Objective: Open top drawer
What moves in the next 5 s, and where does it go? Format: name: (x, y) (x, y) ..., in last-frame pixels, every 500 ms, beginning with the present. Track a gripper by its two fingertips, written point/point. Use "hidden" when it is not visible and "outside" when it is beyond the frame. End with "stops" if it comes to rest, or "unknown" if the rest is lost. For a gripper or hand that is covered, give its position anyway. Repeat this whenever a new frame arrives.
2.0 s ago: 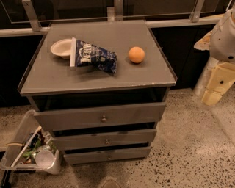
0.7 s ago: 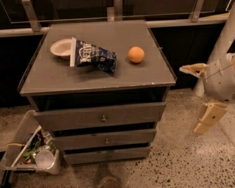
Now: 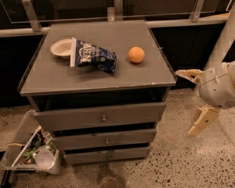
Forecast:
robot gripper with yellow fingers: (176, 73)/(188, 135) (165, 78)/(175, 135) (158, 82)/(165, 134) (151, 88)/(154, 136) (147, 89)/(149, 137) (141, 92)/(143, 136) (137, 94)/(138, 135) (135, 95)/(135, 135) (134, 95)/(133, 135) (133, 98)/(130, 126) (131, 103)/(130, 115)

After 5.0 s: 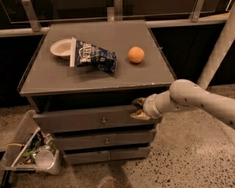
gray wooden drawer: (100, 106) (99, 107) (99, 107) (100, 107) (101, 107) (100, 108) (100, 109) (100, 111) stops
robot gripper with yellow fingers: (131, 103)/(130, 115) (131, 104)/(130, 116) (131, 104)/(130, 116) (131, 104)/(130, 119) (130, 104)/(130, 125) (130, 106)/(129, 119) (130, 109)/(130, 120) (131, 111)/(131, 123) (132, 112)/(131, 125) (132, 112)/(131, 125) (132, 111)/(132, 134)

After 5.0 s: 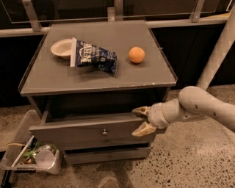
gray wooden drawer: (100, 113) (100, 114) (100, 116) (100, 119) (100, 121) (100, 121) (100, 122) (100, 124) (99, 126) (100, 130) (100, 133)
robot gripper with yellow fingers: (132, 111)/(132, 134) (135, 111)/(137, 142) (138, 117)/(138, 134) (137, 122)/(139, 134) (138, 125)/(140, 137) (138, 124)/(139, 137) (138, 125)/(139, 138) (141, 125)/(144, 148) (145, 126)/(149, 159) (150, 136)/(153, 154) (153, 142)/(155, 155)

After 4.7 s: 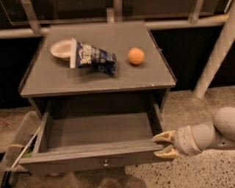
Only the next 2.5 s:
gray wooden drawer: (100, 131) (99, 134) (99, 136) stops
robot gripper with yellow fingers: (152, 140)/(154, 153) (153, 143)/(155, 156) (155, 146)/(156, 160) (156, 147)/(157, 161) (156, 147)/(157, 162) (158, 135)/(169, 181)

